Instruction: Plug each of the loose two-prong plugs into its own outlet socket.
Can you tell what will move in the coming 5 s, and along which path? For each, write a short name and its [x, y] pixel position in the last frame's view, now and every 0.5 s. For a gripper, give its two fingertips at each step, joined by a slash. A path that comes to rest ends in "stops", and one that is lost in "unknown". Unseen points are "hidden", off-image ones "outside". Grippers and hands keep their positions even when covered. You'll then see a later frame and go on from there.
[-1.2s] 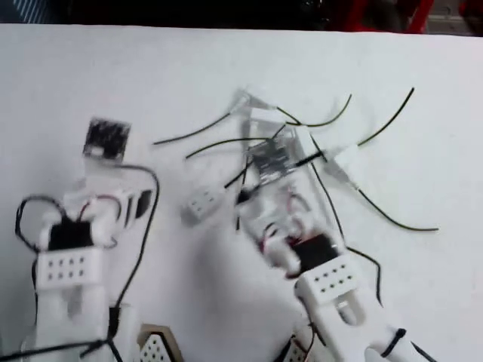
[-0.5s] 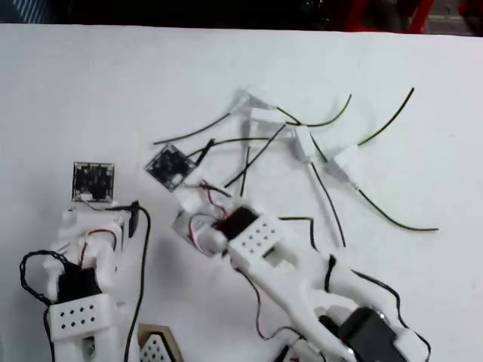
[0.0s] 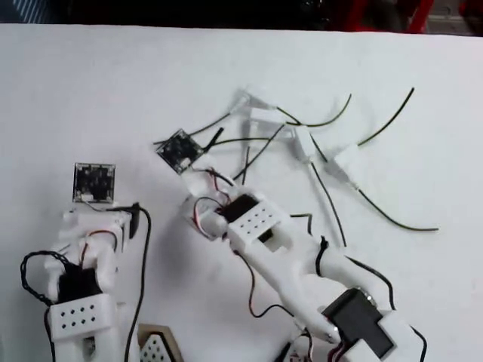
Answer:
white outlet socket with black wires: [203, 204] [204, 203] [210, 195] [222, 175] [241, 151] [258, 131] stops
left gripper: [124, 212]/[136, 207] [124, 212]/[136, 207] [124, 212]/[136, 207] [124, 212]/[136, 207] [124, 212]/[136, 208] [125, 213]/[137, 209] [127, 215]/[138, 212] [131, 218]/[141, 216] [136, 221]/[144, 221] [139, 231]/[146, 232] [141, 243]/[148, 245]
right gripper: [198, 216]/[205, 192] [201, 216]/[204, 192] [207, 207]/[210, 184] [219, 187]/[224, 164] [236, 162]/[245, 140] [264, 155]/[281, 138] [286, 182]/[305, 170] [288, 205]/[302, 194] [289, 228]/[299, 218] [295, 241]/[305, 234] [303, 252]/[312, 247]

